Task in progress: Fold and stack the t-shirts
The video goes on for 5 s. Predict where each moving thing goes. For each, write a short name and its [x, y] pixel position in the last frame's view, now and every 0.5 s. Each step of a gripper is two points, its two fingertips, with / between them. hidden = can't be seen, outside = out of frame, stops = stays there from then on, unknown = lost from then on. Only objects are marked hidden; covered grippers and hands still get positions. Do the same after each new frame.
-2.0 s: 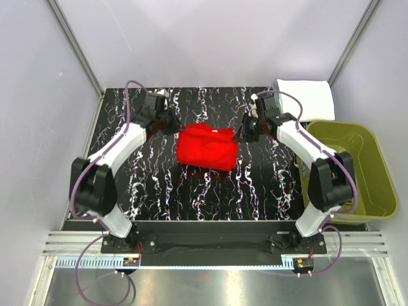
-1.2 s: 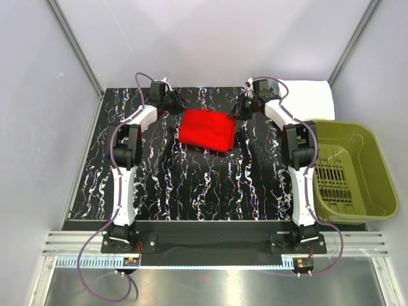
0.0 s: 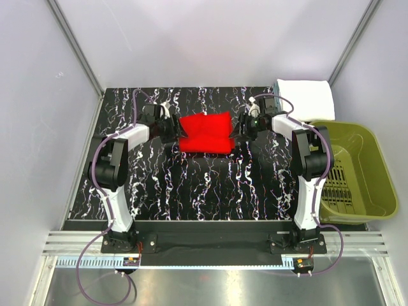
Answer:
red t-shirt: [206, 134] [205, 134] [205, 151] [206, 155] [206, 159] stops
robot's left gripper: [178, 140]/[188, 137] [184, 144]/[185, 144] [185, 163]/[185, 163] [173, 157]/[183, 153] [171, 150]/[180, 146] [176, 145]/[183, 143] [182, 144]/[182, 144] [184, 133]/[184, 133] [188, 128]/[190, 127] [173, 146]/[179, 143] [176, 147]/[182, 145]
robot's right gripper: [229, 137]/[237, 140] [227, 151]/[230, 152] [231, 169]/[231, 169] [230, 159]/[238, 160] [230, 139]/[239, 138] [225, 138]/[232, 137] [225, 139]/[228, 138] [228, 141]/[228, 141] stops

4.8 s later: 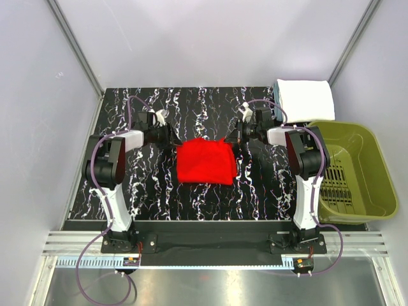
red t-shirt: [206, 161] [206, 161] [207, 160] [207, 153] [211, 144] [215, 136] [217, 139] [219, 143] [219, 147] [217, 152] [217, 152]
robot's left gripper: [176, 147]/[182, 145] [182, 148]/[182, 148] [189, 135]/[189, 135] [196, 127]/[196, 127] [207, 112]/[207, 112] [220, 106]/[220, 106] [211, 106]/[218, 103] [199, 134]/[209, 133] [197, 170]/[207, 166] [199, 157]/[211, 154] [214, 173]/[224, 172]
robot's right gripper: [225, 141]/[225, 141] [225, 140]/[225, 140] [227, 140]/[227, 140] [236, 143]/[236, 143] [241, 146]/[241, 146] [244, 154]/[244, 154] [248, 148]/[253, 152] [245, 141]/[255, 146] [242, 148]/[252, 152] [239, 143]/[254, 148] [238, 148]/[249, 152]

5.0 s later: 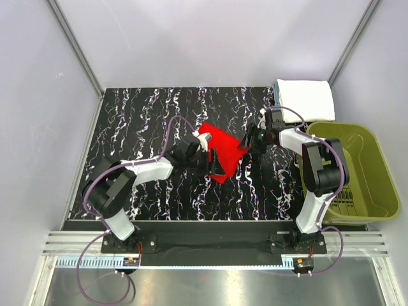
robot's left gripper: [215, 173]/[225, 172] [223, 181]/[231, 181] [204, 141]/[213, 139] [194, 160]/[204, 157] [189, 153]/[199, 150] [187, 153]/[198, 149] [184, 157]/[194, 152] [202, 128]/[211, 125] [206, 125]/[212, 121] [188, 106]/[196, 102] [178, 144]/[188, 142]
robot's right gripper: [239, 147]/[248, 151] [241, 142]/[243, 142] [238, 123]/[250, 128] [233, 140]/[233, 140] [233, 137]/[235, 137] [219, 164]/[221, 165] [225, 167]/[230, 169] [233, 149]/[239, 151] [239, 150]/[245, 152] [241, 138]/[255, 143] [245, 136]/[262, 144]

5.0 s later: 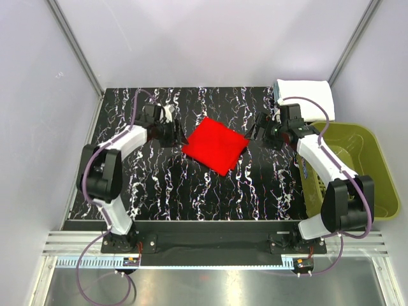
red t-shirt: [215, 145] [215, 145] [215, 145] [215, 145] [215, 146] [215, 146] [215, 146] [217, 146] [226, 140] [244, 128] [262, 116]
robot's left gripper: [178, 146]/[188, 144] [179, 156]/[187, 154] [179, 160]/[187, 157] [187, 145]/[194, 142] [189, 148]/[195, 145] [189, 148]/[195, 145] [189, 149]/[195, 146] [189, 151]/[196, 148] [180, 153]/[189, 151] [169, 152]/[179, 152] [168, 153]/[179, 153]
robot's right gripper: [246, 136]/[262, 144] [244, 139]/[261, 146] [238, 143]/[253, 151] [234, 132]/[247, 139] [229, 134]/[241, 139] [230, 136]/[240, 142] [231, 138]/[240, 145] [239, 145]/[239, 145] [243, 131]/[243, 131] [253, 115]/[254, 115] [268, 108]/[268, 108]

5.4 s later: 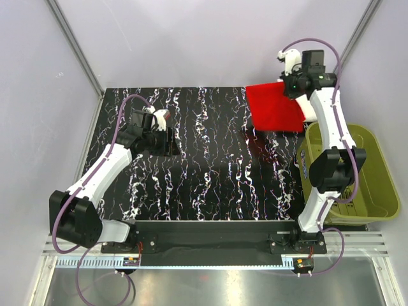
red t-shirt: [275, 107] [298, 95] [298, 98] [299, 97] [302, 99] [302, 96] stops
robot's left gripper: [169, 153]/[179, 153] [170, 152]/[180, 153] [172, 153]/[182, 154] [173, 153]/[183, 154] [173, 156]/[183, 156] [173, 157]/[183, 157] [174, 158]/[183, 158] stops
robot's right gripper: [287, 92]/[287, 92] [311, 79]/[311, 79] [312, 82]/[312, 82] [315, 81]/[316, 81] [315, 82]/[316, 82] [317, 76]/[317, 76] [319, 72]/[333, 72] [317, 76]/[326, 76] [322, 69]/[336, 69] [317, 80]/[328, 80] [318, 83]/[326, 84]

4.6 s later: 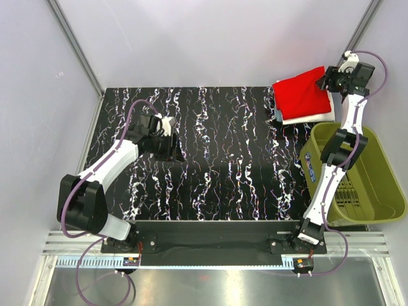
robot's right gripper: [316, 82]/[328, 82] [319, 84]/[325, 85] [326, 89]/[326, 89] [325, 86]/[333, 90] [318, 68]/[327, 70] [282, 83]/[287, 83] [273, 85]/[280, 83] [273, 87]/[280, 85] [278, 83]/[278, 83] [278, 82]/[279, 82] [268, 81]/[282, 78]

